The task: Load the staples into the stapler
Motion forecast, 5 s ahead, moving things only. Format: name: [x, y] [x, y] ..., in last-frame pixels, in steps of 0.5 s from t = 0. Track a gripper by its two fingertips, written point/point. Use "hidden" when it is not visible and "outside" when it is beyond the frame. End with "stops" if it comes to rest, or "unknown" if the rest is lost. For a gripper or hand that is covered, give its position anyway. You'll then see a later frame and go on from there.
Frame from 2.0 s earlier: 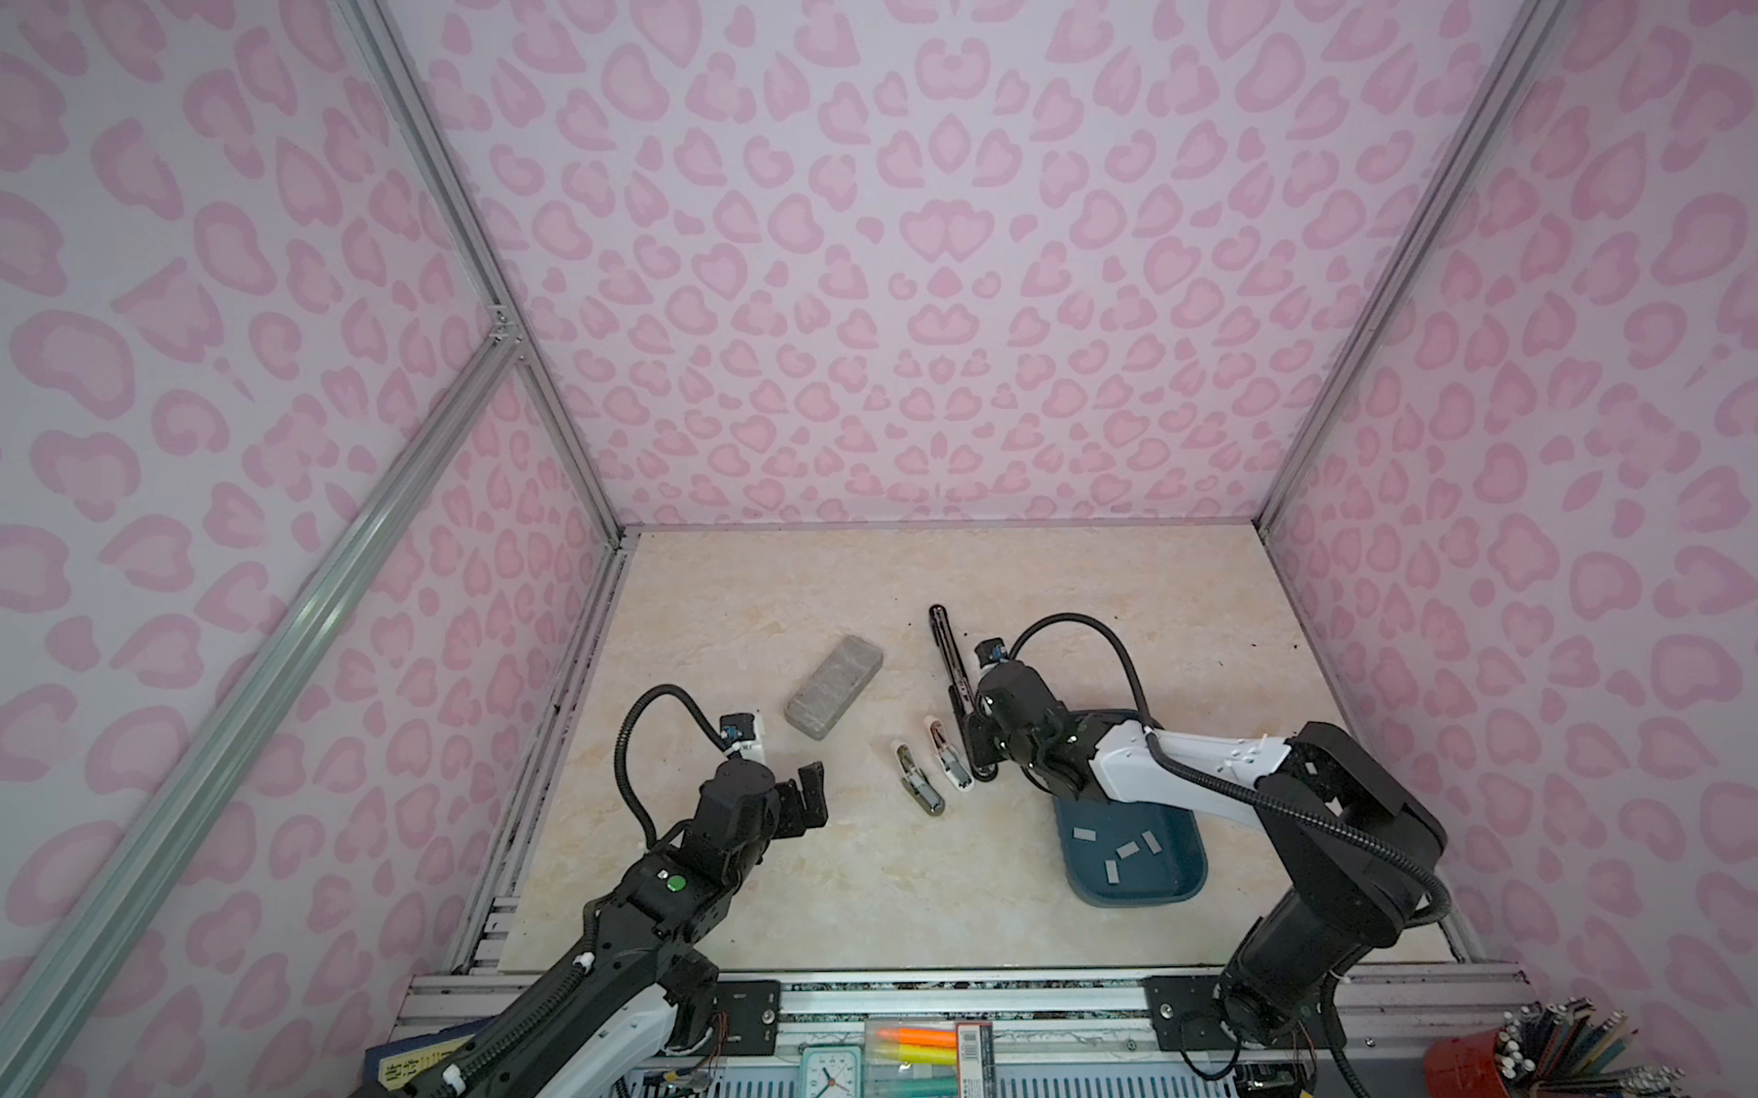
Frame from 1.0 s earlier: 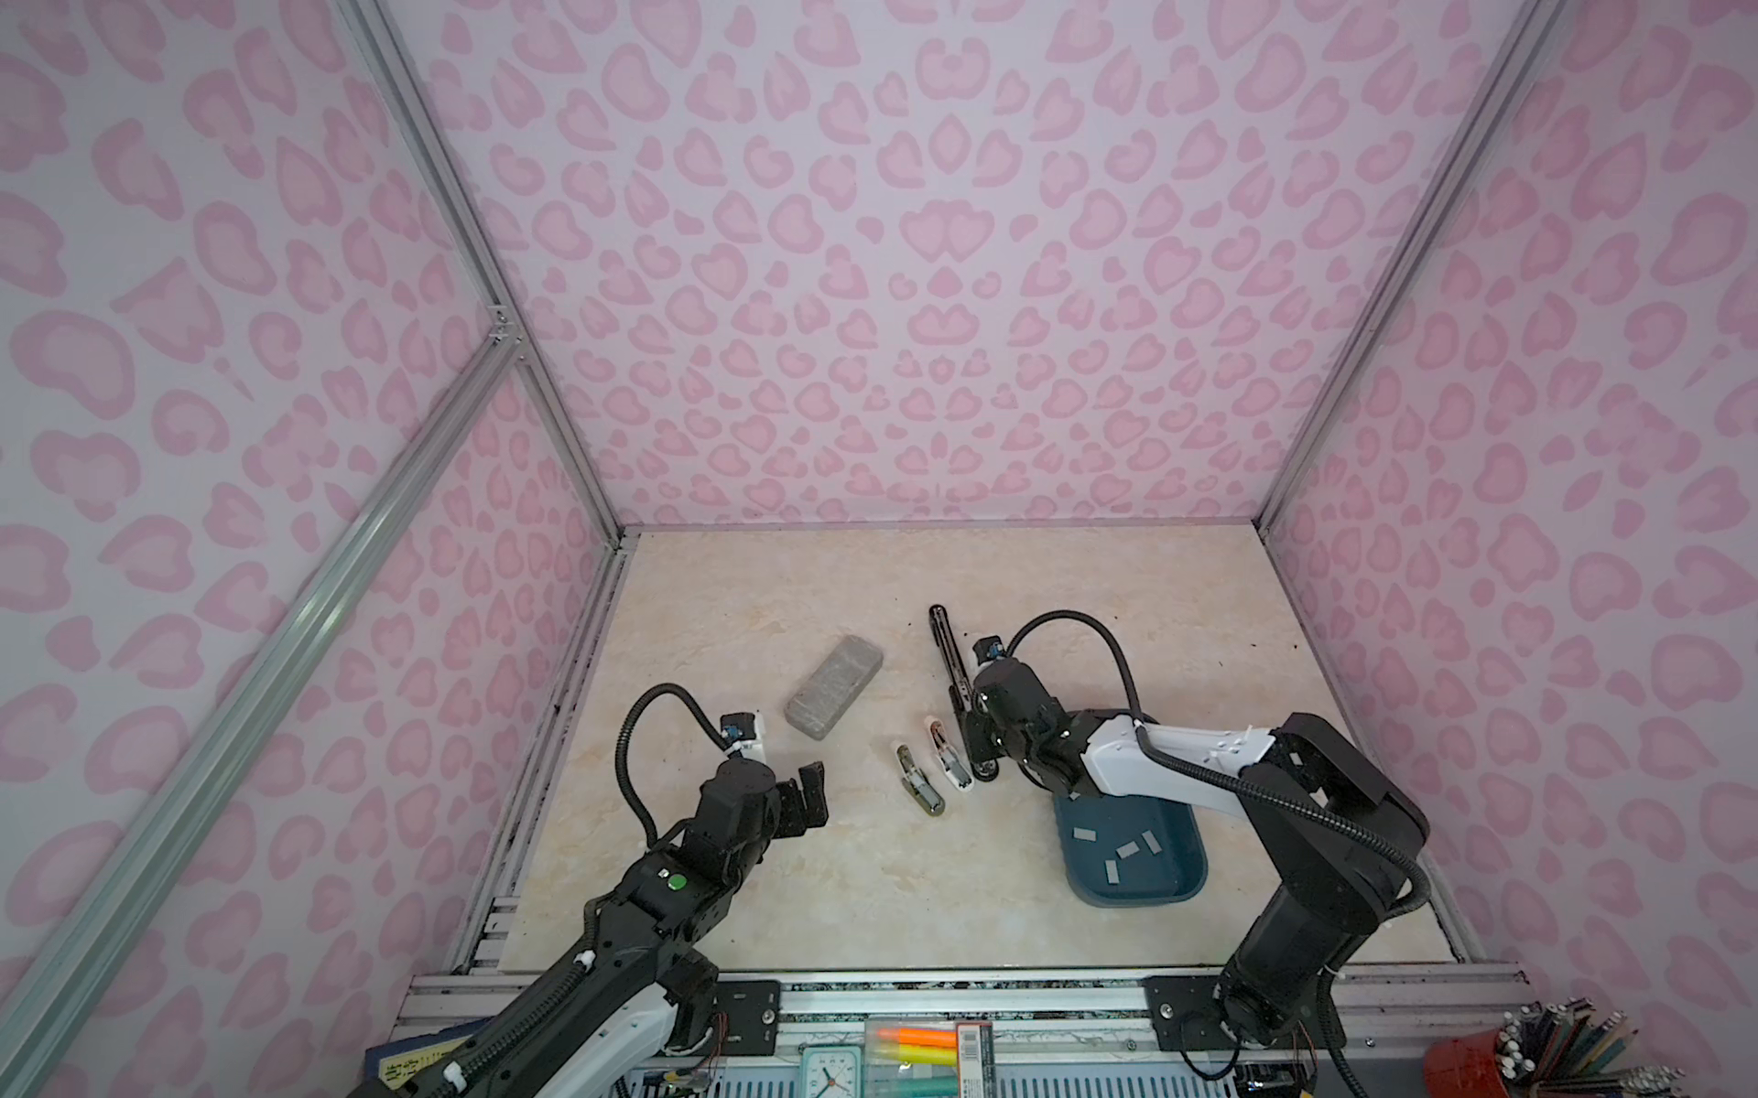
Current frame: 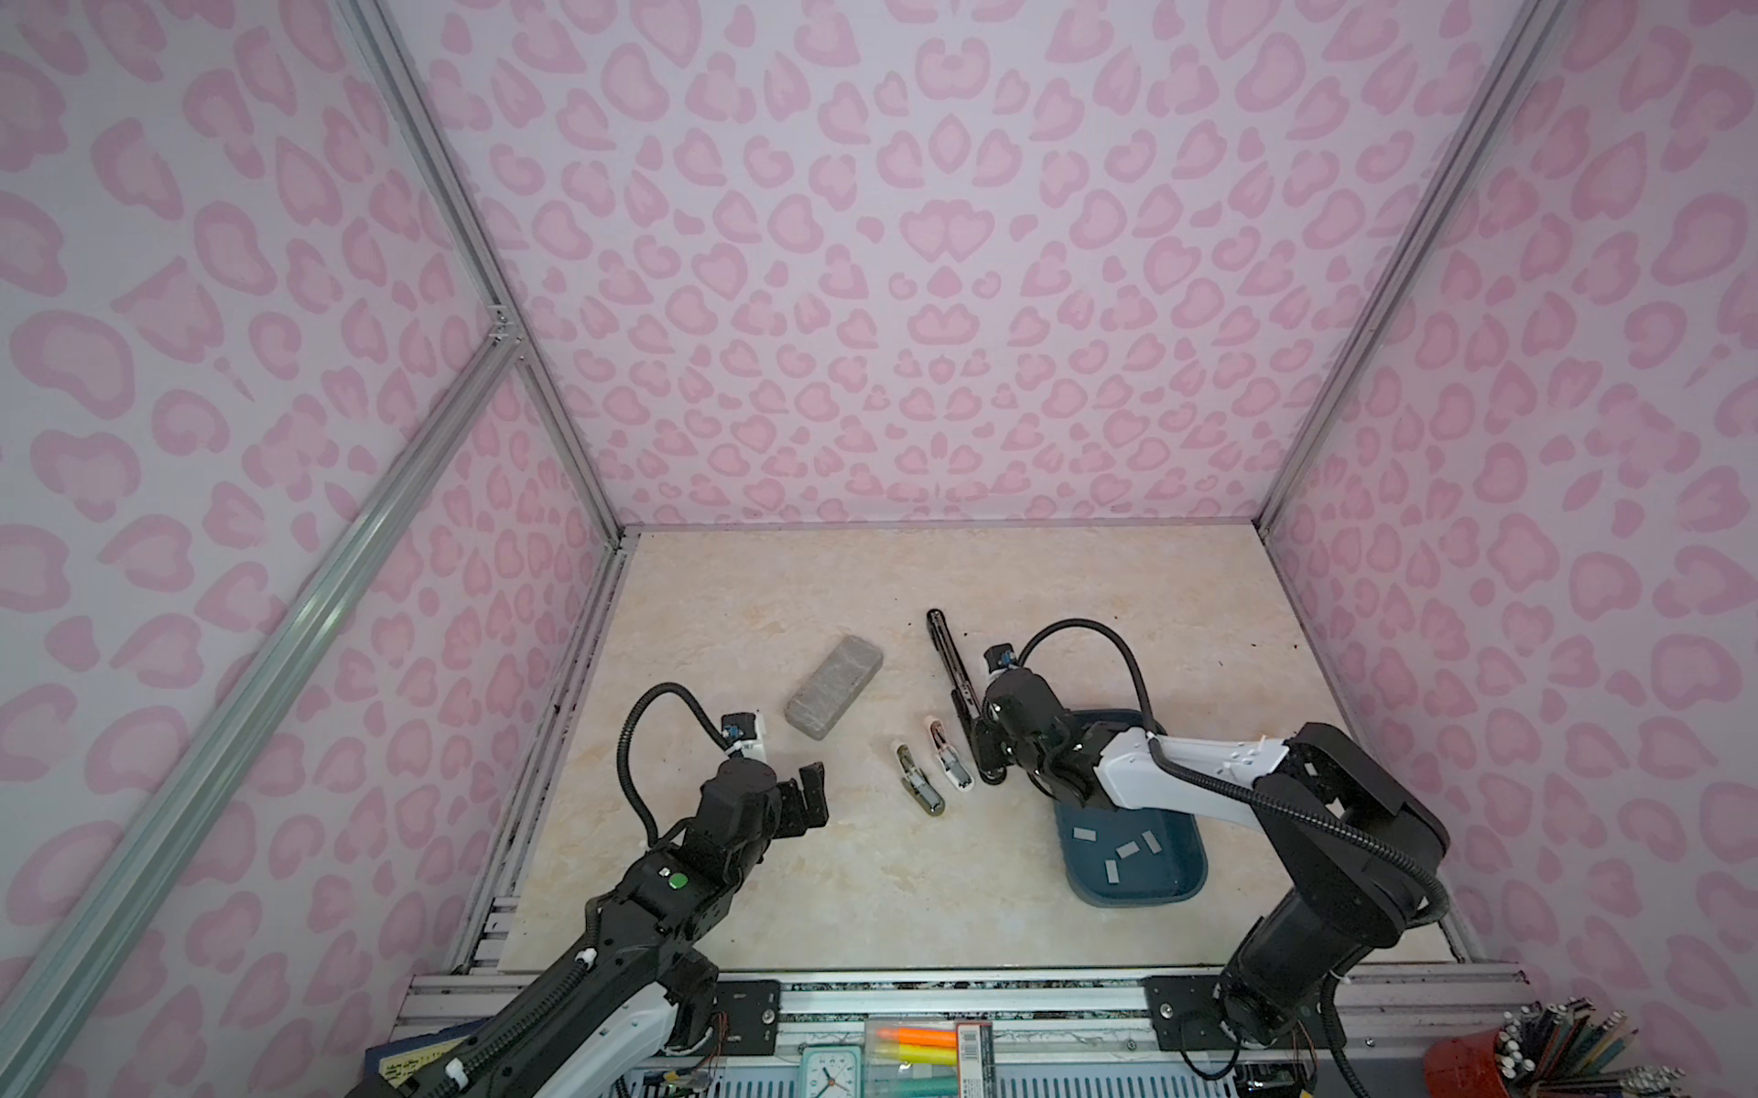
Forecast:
robot's left gripper: [752, 775]/[821, 767] [753, 775]/[821, 767] [754, 774]/[822, 767] [756, 775]/[824, 768] [766, 750]/[830, 740] [777, 711]/[842, 709] [803, 679]/[866, 676] [800, 670]/[862, 656] [847, 697]/[906, 682] [833, 711]/[896, 701] [835, 715]/[897, 708]
robot's right gripper: [978, 723]/[982, 722] [981, 729]/[984, 728] [978, 732]/[989, 730] [970, 739]/[996, 732] [977, 811]/[1027, 778] [946, 870]/[983, 816] [938, 849]/[972, 807] [930, 862]/[961, 825] [939, 848]/[971, 813] [934, 828]/[964, 797] [937, 821]/[963, 794]

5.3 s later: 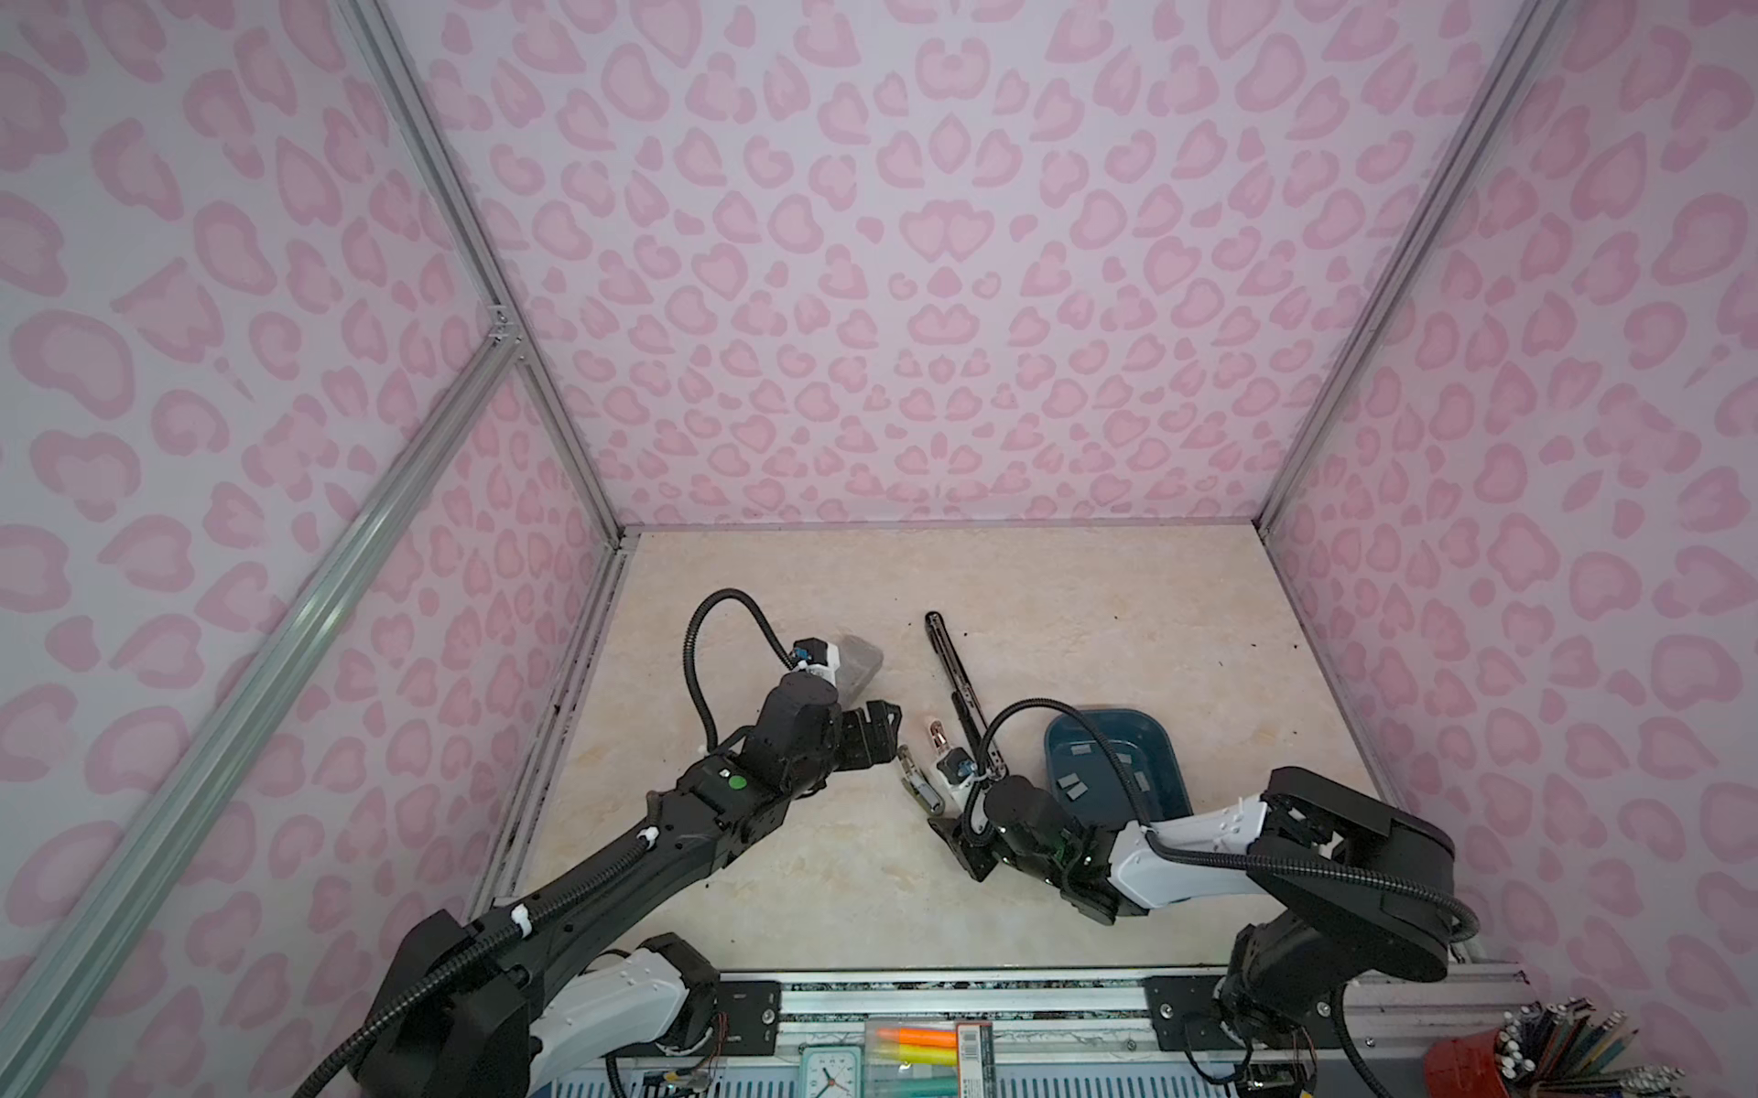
robot's left gripper: [841, 719]/[900, 712] [845, 720]/[900, 714] [843, 719]/[898, 713] [835, 719]/[890, 713] [826, 723]/[881, 715] [838, 718]/[877, 712] [849, 732]/[877, 729] [876, 738]/[895, 737] [887, 752]/[906, 753] [895, 756]/[916, 758] [903, 763]/[923, 765]

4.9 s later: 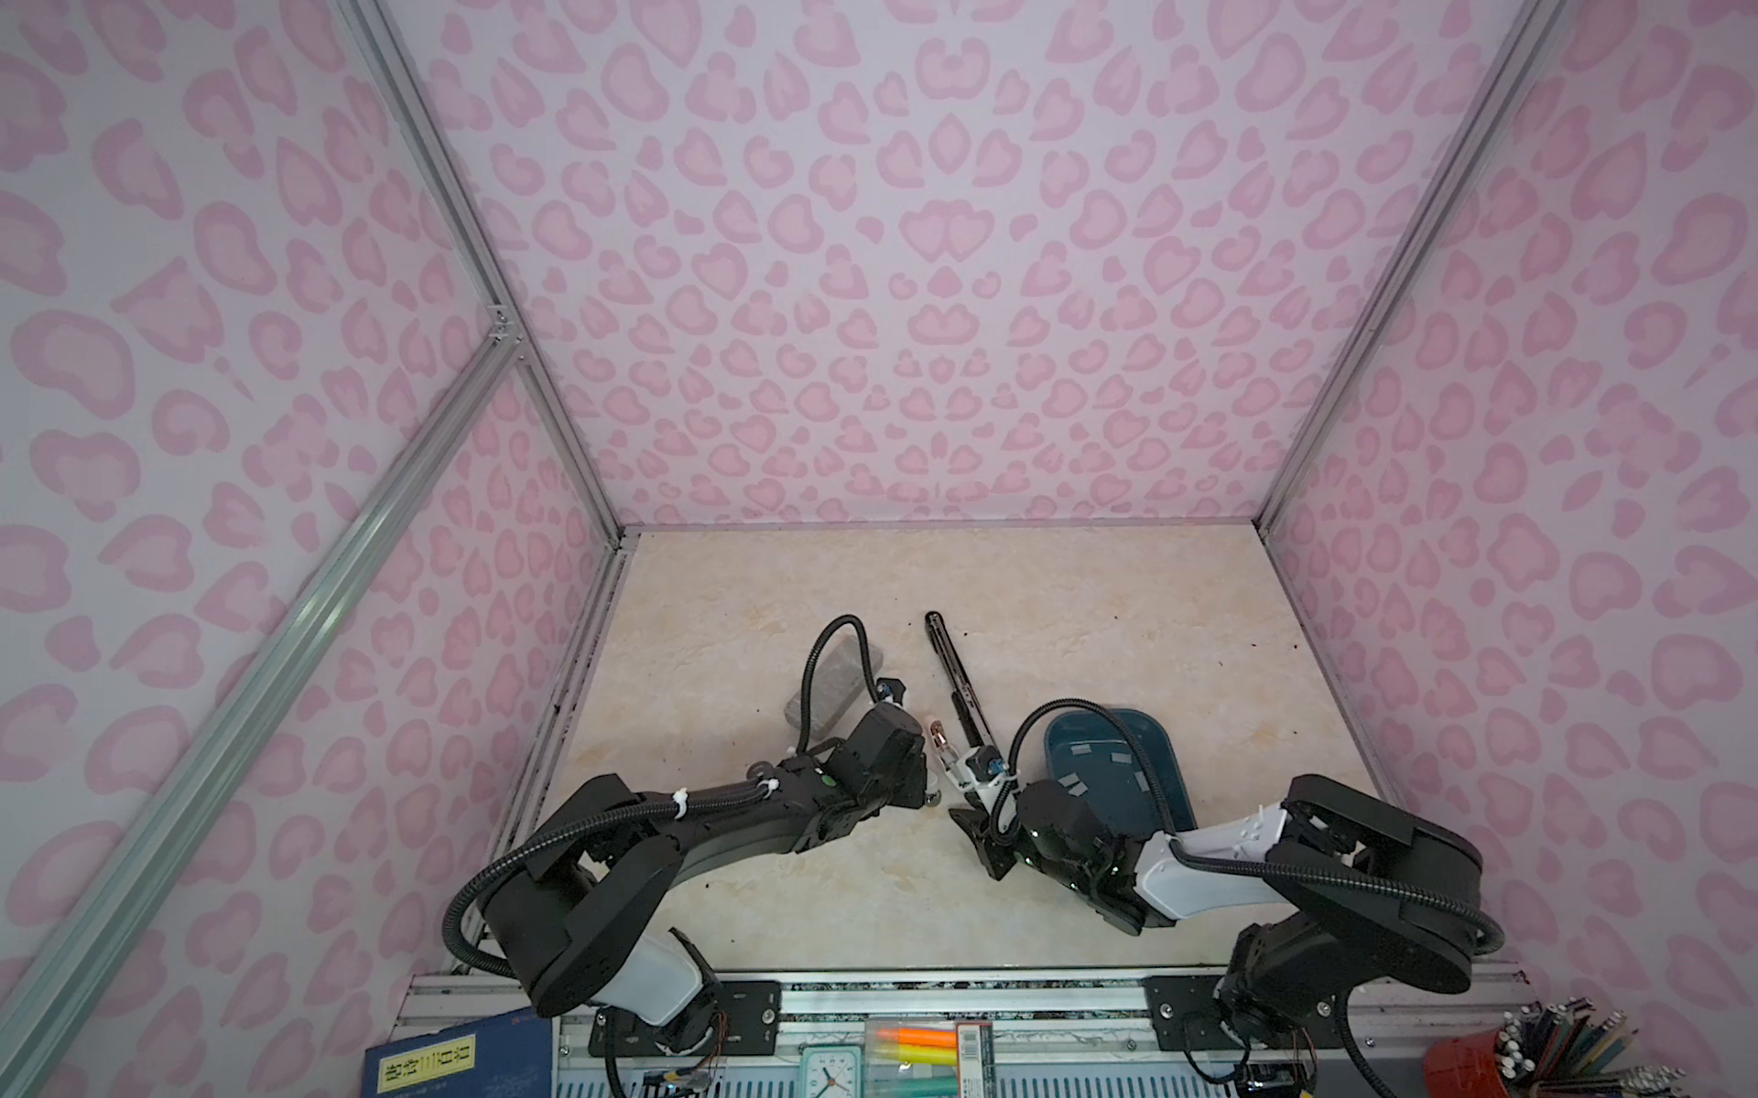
robot's left gripper: [903, 762]/[923, 765] [912, 764]/[929, 766] [916, 766]/[931, 769] [909, 768]/[935, 773] [906, 789]/[923, 793] [908, 797]/[921, 800] [913, 803]/[924, 806] [916, 802]/[924, 804] [916, 803]/[924, 805] [913, 804]/[929, 808] [849, 731]/[895, 737]
robot's right gripper: [951, 812]/[965, 799] [945, 805]/[958, 792] [949, 788]/[963, 776] [942, 796]/[958, 782] [930, 807]/[945, 791] [949, 801]/[966, 787] [945, 806]/[961, 790] [928, 809]/[945, 791] [926, 809]/[944, 793] [933, 808]/[952, 790] [905, 844]/[946, 799]

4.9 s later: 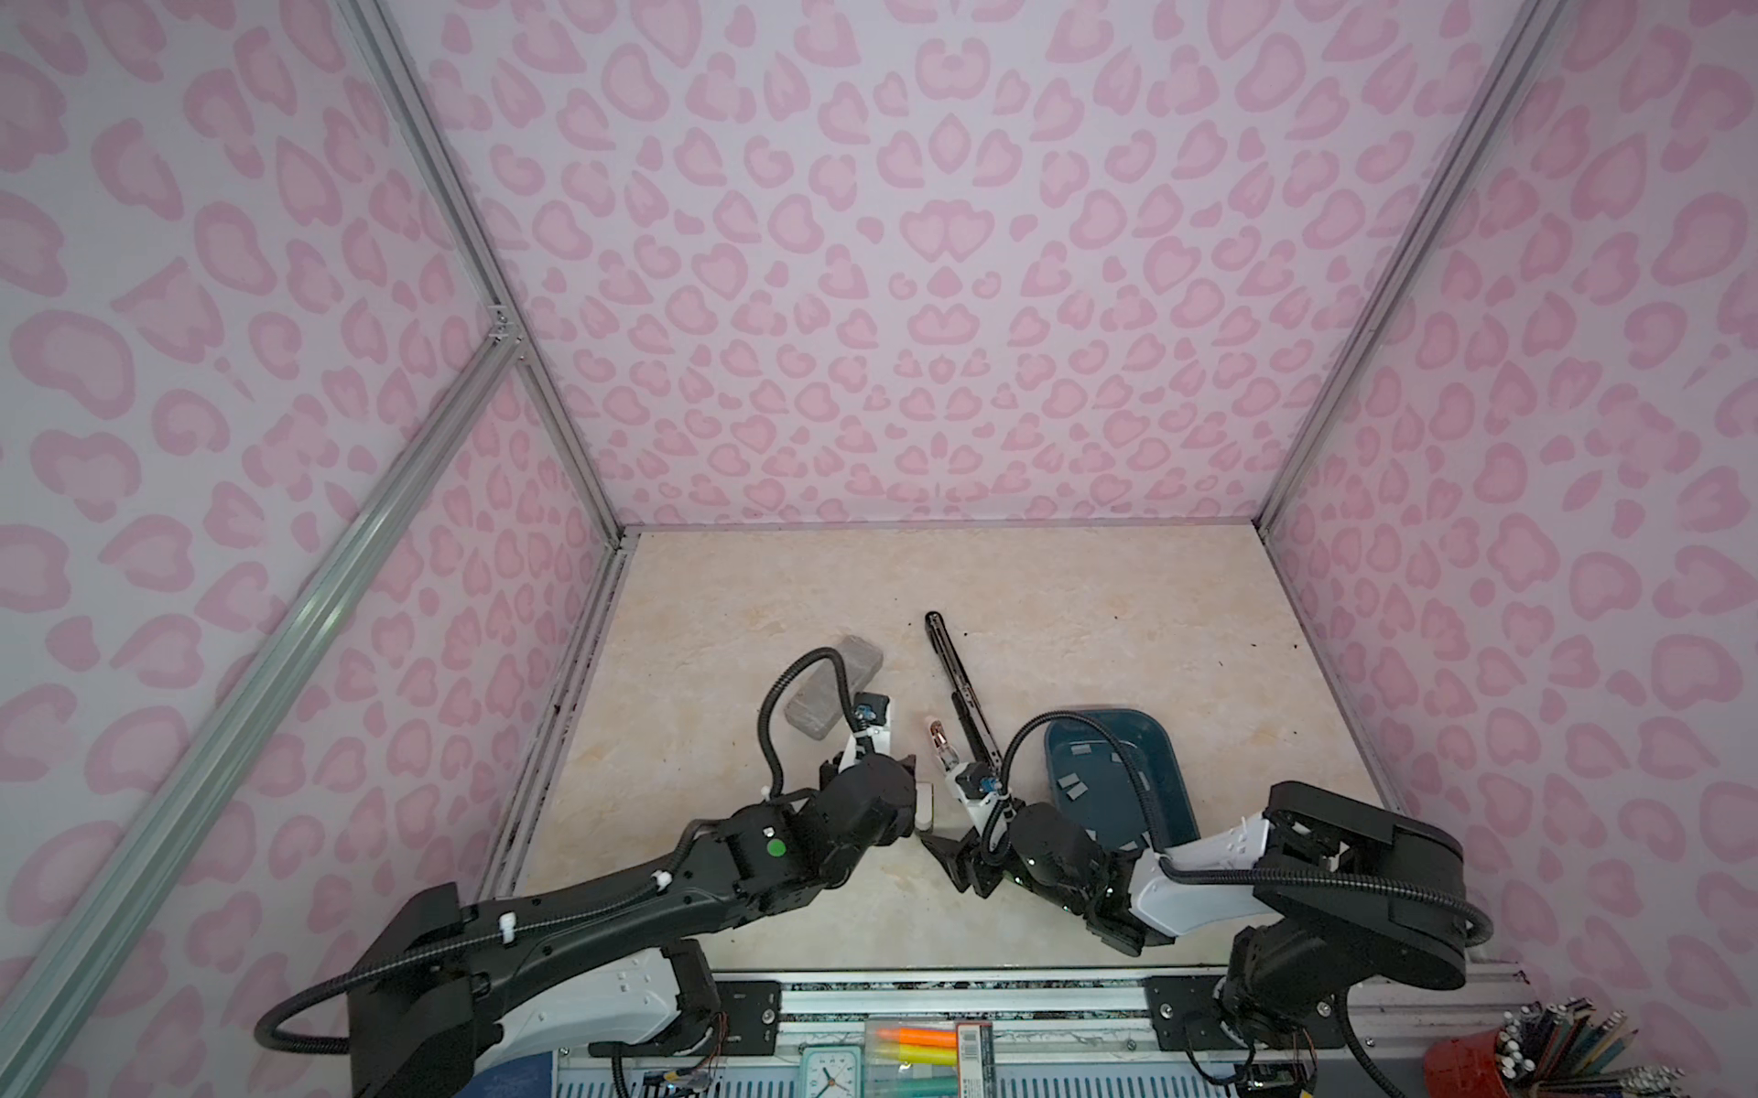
small beige stapler: [923, 807] [920, 809] [914, 809] [890, 797] [884, 784] stops
robot's left gripper: [880, 753]/[914, 760] [717, 731]/[785, 718] [723, 744]/[792, 734] [719, 749]/[791, 737] [721, 750]/[793, 739] [722, 749]/[794, 739] [723, 750]/[794, 739] [723, 749]/[794, 739] [762, 743]/[827, 741] [839, 674]/[883, 672] [861, 697]/[892, 693]
robot's right gripper: [923, 838]/[957, 801] [904, 825]/[948, 792] [901, 810]/[922, 792] [877, 799]/[890, 787] [862, 791]/[893, 766] [914, 816]/[958, 776] [949, 804]/[982, 780] [941, 791]/[969, 773] [941, 783]/[958, 773] [937, 791]/[951, 782] [931, 795]/[944, 785]

